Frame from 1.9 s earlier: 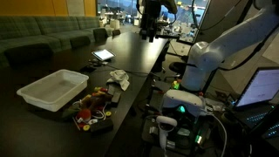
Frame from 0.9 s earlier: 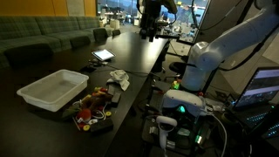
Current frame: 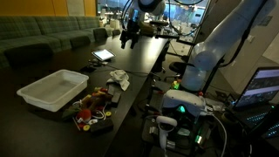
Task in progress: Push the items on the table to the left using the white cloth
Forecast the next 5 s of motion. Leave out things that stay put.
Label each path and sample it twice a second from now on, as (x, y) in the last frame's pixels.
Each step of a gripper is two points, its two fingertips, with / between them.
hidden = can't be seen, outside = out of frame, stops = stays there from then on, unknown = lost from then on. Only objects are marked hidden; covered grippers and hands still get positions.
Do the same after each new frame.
white cloth: (119, 79) (119, 79) (119, 79) (119, 79) (119, 80) (121, 81) (124, 82) (127, 83) (131, 89) (129, 96) (124, 105)
grey eraser block: (116, 98) (116, 98) (116, 98) (116, 98) (116, 98) (116, 98) (116, 98) (116, 98) (116, 98) (115, 100) (113, 107)
gripper: (131, 48)/(123, 48) (124, 58)/(116, 59) (124, 66)/(116, 68) (124, 69)/(117, 72) (124, 73)/(118, 76) (124, 78)/(118, 81) (125, 80)/(120, 83) (130, 84)/(129, 85) (134, 92)/(134, 92) (129, 98)/(129, 98) (122, 106)/(122, 106)

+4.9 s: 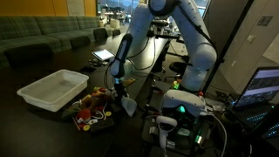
white cloth: (125, 103) (121, 114) (110, 122) (104, 133) (104, 121) (107, 103) (113, 89) (119, 79) (123, 87) (119, 90) (114, 95)
brown plush toy: (94, 102) (91, 104) (86, 106) stops
red plush radish with green leaves: (78, 115) (73, 116) (65, 119) (59, 120) stops
black eraser block: (102, 126) (100, 128) (90, 136) (77, 148) (74, 151) stops
grey eraser block: (114, 106) (107, 117) (97, 125) (91, 135) (91, 136) stops
grey eraser block: (110, 92) hidden (112, 93) (112, 93) (112, 93) (112, 93) (112, 93) (112, 93) (112, 93) (112, 95) (106, 100)
yellow disc: (86, 128) (85, 129) (75, 134) (64, 140) (62, 141) stops
yellow disc: (108, 114) (103, 120) (94, 130) (84, 142) (82, 144) stops
orange disc: (82, 125) (79, 127) (70, 131) (61, 136) (58, 137) stops
white cable: (96, 114) (91, 117) (84, 122) (76, 126) (76, 126) (77, 125) stops
gripper: (123, 105)/(123, 105) (118, 115)/(118, 115) (106, 122)/(106, 122) (98, 133)/(98, 133) (95, 127)/(95, 127) (105, 99)/(105, 99) (113, 77)/(113, 77) (120, 75)/(120, 75) (123, 86)/(123, 86) (119, 90)/(119, 90) (113, 94)/(113, 94)

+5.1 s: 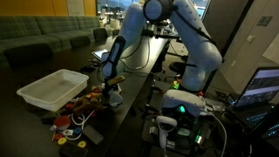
white cloth: (112, 96) (107, 106) (100, 118) (93, 124) (93, 118) (100, 102) (106, 88) (108, 77) (102, 82) (99, 87) (94, 95)
brown plush toy: (86, 106) (78, 113) (64, 119) (61, 122) stops
red plush radish with green leaves: (57, 121) (51, 123) (34, 127) (29, 128) stops
black eraser block: (73, 151) (73, 151) (72, 151) (67, 154) stops
grey eraser block: (93, 135) (93, 135) (91, 137) (90, 144) stops
grey eraser block: (105, 102) (95, 111) (83, 123) (75, 134) stops
yellow disc: (62, 141) (62, 141) (57, 145) (55, 147) stops
yellow disc: (82, 144) (82, 144) (82, 147) (84, 155) stops
orange disc: (58, 137) (56, 139) (49, 144) (46, 146) stops
white cable: (78, 124) (73, 129) (59, 134) (54, 138) stops
yellow tub with orange lid: (95, 96) (88, 98) (82, 106) (76, 110) stops
yellow tub with purple lid: (95, 89) (94, 89) hidden hidden hidden hidden hidden (96, 90) (96, 90) (95, 92) (87, 100)
small red toy fruit: (97, 91) (94, 93) hidden hidden hidden hidden hidden (90, 94) (90, 94) (90, 94) (90, 103)
gripper: (111, 96)/(111, 96) (104, 105)/(104, 105) (96, 116)/(96, 116) (86, 127)/(86, 127) (85, 119)/(85, 119) (102, 97)/(102, 97) (113, 80)/(113, 80) (109, 74)/(109, 74) (101, 79)/(101, 79) (98, 88)/(98, 88) (91, 96)/(91, 96)

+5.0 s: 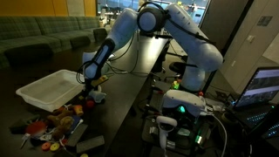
white cloth: (94, 95) (89, 104) (85, 109) (82, 114) (80, 117) (89, 105) (91, 101) (87, 106) (80, 116) (69, 122) (65, 115)
brown plush toy: (61, 122) (59, 126) (51, 129) (44, 132) (37, 135) (36, 136) (36, 136) (36, 136) (36, 136) (34, 137) (33, 137)
red plush radish with green leaves: (29, 128) (29, 128) (25, 129) (20, 131) (16, 132) stops
grey eraser block: (77, 135) (78, 135) (78, 137) (78, 139) (79, 140) (79, 140) (79, 140) (79, 140) (79, 140) (80, 142) (81, 142)
yellow disc: (54, 147) (50, 150) (47, 152) (45, 154) (43, 155) stops
orange disc: (46, 146) (42, 149) (45, 150) (48, 151) (51, 151) stops
white cable: (54, 139) (51, 142) (45, 145) (38, 149) (33, 153) (33, 153) (33, 153) (33, 153) (33, 153) (31, 154) hidden
yellow tub with orange lid: (78, 110) (76, 114) (71, 120) (67, 125) (63, 130) (63, 130) (63, 130) (63, 130) (63, 130) (62, 132) (61, 132)
yellow tub with purple lid: (87, 100) (81, 111) (78, 118) (76, 125) (74, 130) (78, 126) (79, 126) (79, 126) (79, 127) (74, 133) (74, 133)
small red toy fruit: (90, 103) (87, 114) (87, 119) (86, 124) (87, 128) (90, 127) stops
gripper: (91, 96)/(91, 96) (84, 108)/(84, 108) (78, 118)/(78, 118) (69, 126)/(69, 126) (74, 121)/(74, 121) (91, 103)/(91, 103) (93, 98)/(93, 98) (85, 104)/(85, 104) (74, 117)/(74, 117) (59, 128)/(59, 128) (53, 115)/(53, 115)

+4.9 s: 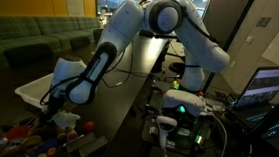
white cloth: (62, 119) (72, 105) (98, 101) (117, 103) (123, 116) (122, 127) (111, 131) (99, 131) (85, 135) (78, 139) (66, 117)
grey eraser block: (93, 146) (93, 146) (93, 146) (93, 146) (93, 146) (93, 146) (92, 147) (90, 148) (88, 149) (87, 151) (87, 152)
grey eraser block: (81, 142) (81, 142) (81, 142) (81, 142) (81, 142) (81, 142) (80, 142) (79, 143) (75, 146) stops
yellow tub with purple lid: (71, 135) (80, 129) (78, 130) (76, 131) (76, 131) (77, 130) (77, 130) (74, 130) (70, 133) hidden hidden
gripper: (52, 120)/(52, 120) (67, 101)/(67, 101) (97, 90)/(97, 90) (118, 98)/(118, 98) (125, 116)/(125, 116) (118, 130)/(118, 130) (103, 130)/(103, 130) (90, 132)/(90, 132) (75, 138)/(75, 138) (66, 142)/(66, 142) (52, 118)/(52, 118)

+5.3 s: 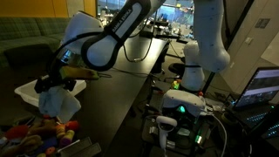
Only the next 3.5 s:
white cloth: (59, 103) (59, 82) (58, 70) (56, 75) (52, 85) (51, 89) stops
gripper: (51, 97)/(51, 97) (54, 74)/(54, 74) (53, 62)/(53, 62) (54, 69)/(54, 69) (61, 66)/(52, 67) (65, 57)/(51, 59) (71, 55)/(57, 54) (91, 56)/(78, 55)

